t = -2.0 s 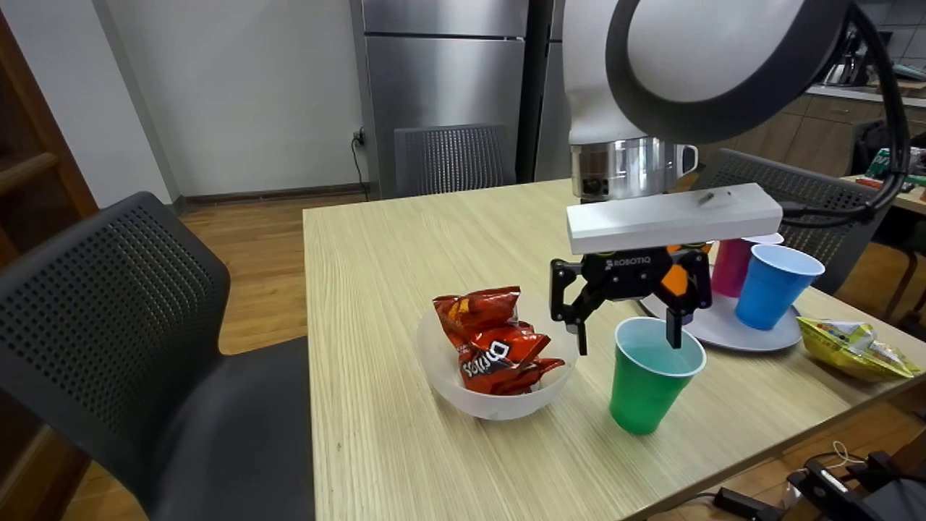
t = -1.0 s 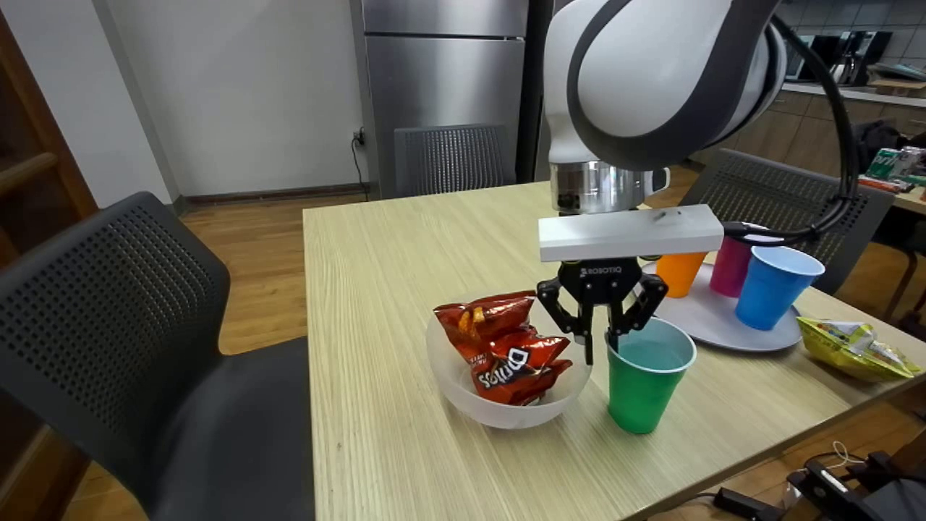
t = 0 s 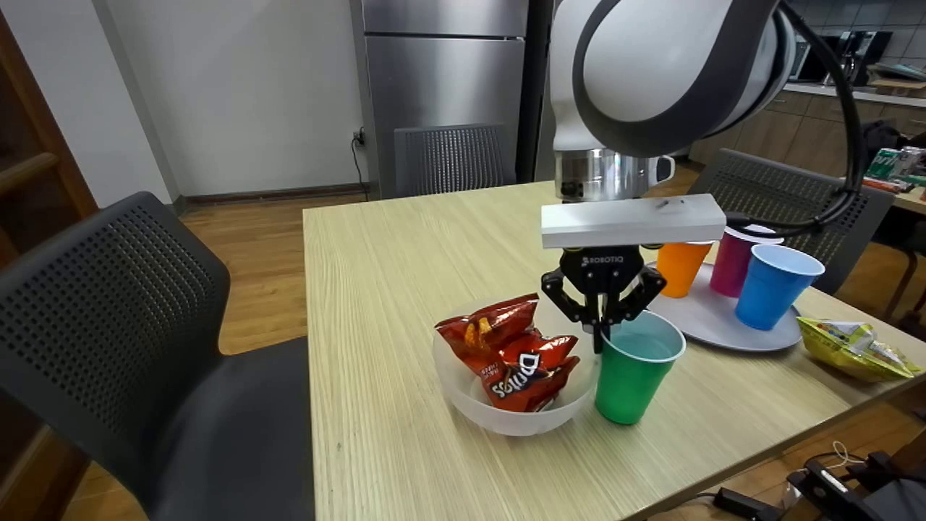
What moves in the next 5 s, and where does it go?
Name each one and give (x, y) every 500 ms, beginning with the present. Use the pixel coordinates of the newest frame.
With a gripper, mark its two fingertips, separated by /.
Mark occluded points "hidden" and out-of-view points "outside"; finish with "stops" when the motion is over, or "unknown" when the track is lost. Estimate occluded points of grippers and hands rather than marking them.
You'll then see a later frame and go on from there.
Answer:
green plastic cup: (635, 368) (641, 358) (665, 339) (687, 311) (708, 290) (724, 276) (731, 267) (733, 273) (731, 280) (732, 289) (730, 293)
gripper: (602, 349)/(599, 349) (608, 339)/(604, 339) (634, 321)/(630, 321) (657, 289)/(654, 289) (683, 266)/(679, 266) (699, 254)/(695, 254) (707, 246)/(704, 245) (711, 254)/(708, 254) (708, 262)/(705, 262) (709, 273)/(706, 273) (707, 275)/(704, 275)

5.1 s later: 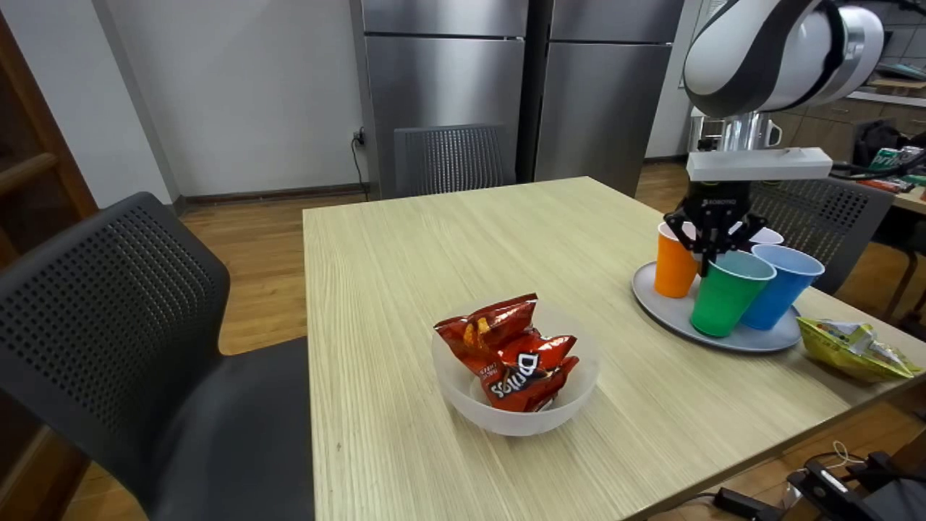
gripper: (707, 276)/(704, 276) (709, 279)/(700, 279) (727, 271)/(682, 271) (732, 243)/(671, 242) (744, 219)/(680, 217) (794, 215)/(724, 209) (858, 238)/(778, 226) (916, 268)/(827, 248) (917, 272)/(828, 250) (916, 275)/(826, 253) (924, 302)/(834, 275)

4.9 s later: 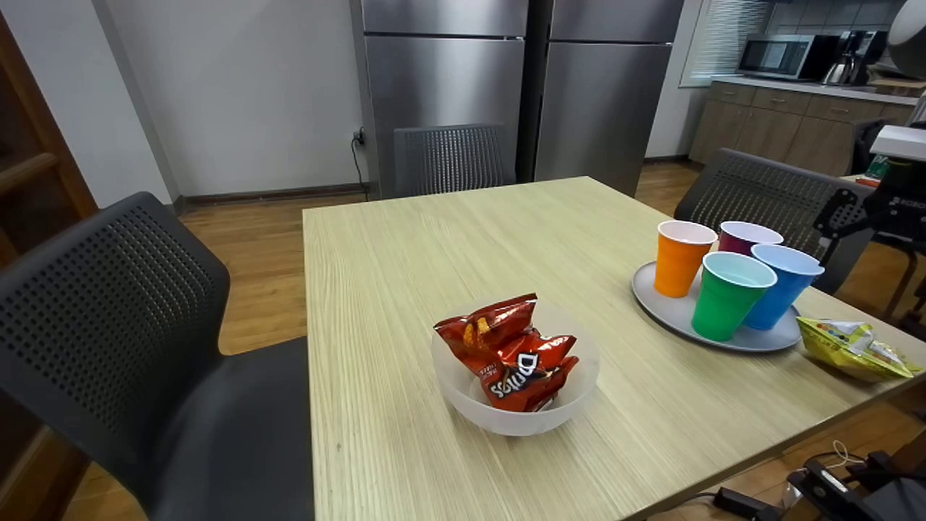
yellow snack bag: (855, 350) (855, 350) (855, 350) (855, 350) (855, 350) (861, 353) (864, 356) (880, 370) (888, 377) (881, 370) (869, 359)
gripper: (917, 295)/(828, 269) outside/(850, 286) outside/(844, 307) (924, 343)/(838, 317) (902, 349)/(849, 332) (876, 343)/(873, 342) (880, 346)/(879, 346) (901, 361)/(900, 360) (911, 368)/(910, 367) (889, 359)/(889, 358) (873, 344)/(872, 344)

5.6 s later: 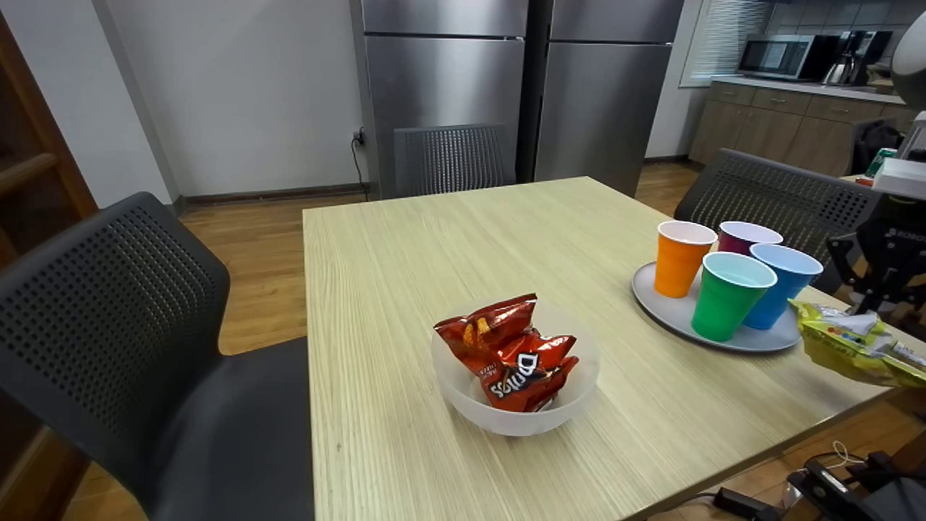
yellow snack bag: (855, 344) (840, 337) (825, 330) (807, 331) (790, 333) (776, 340) (758, 348) (736, 351) (712, 350) (682, 347) (644, 341)
gripper: (860, 324)/(859, 324) (850, 314)/(849, 314) (826, 304)/(825, 304) (801, 305)/(800, 304) (788, 307)/(787, 307) (774, 314)/(773, 314) (756, 321)/(756, 321) (734, 324)/(733, 324) (705, 323)/(705, 323) (678, 317)/(677, 317) (639, 311)/(638, 311)

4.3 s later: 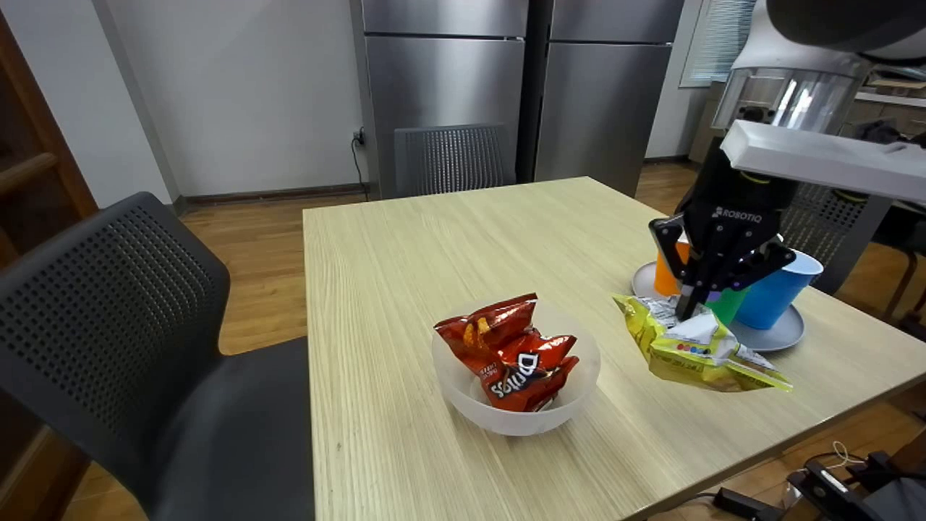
yellow snack bag: (693, 346) (658, 348) (615, 329) (582, 323) (553, 320) (553, 330) stops
gripper: (686, 316)/(686, 316) (654, 317)/(653, 317) (612, 296)/(611, 296) (575, 284)/(574, 284) (554, 295)/(553, 295) (549, 311)/(549, 311) (548, 313)/(547, 313) (569, 309)/(527, 300) (597, 284)/(523, 266) (630, 265)/(550, 238) (670, 258)/(584, 228)

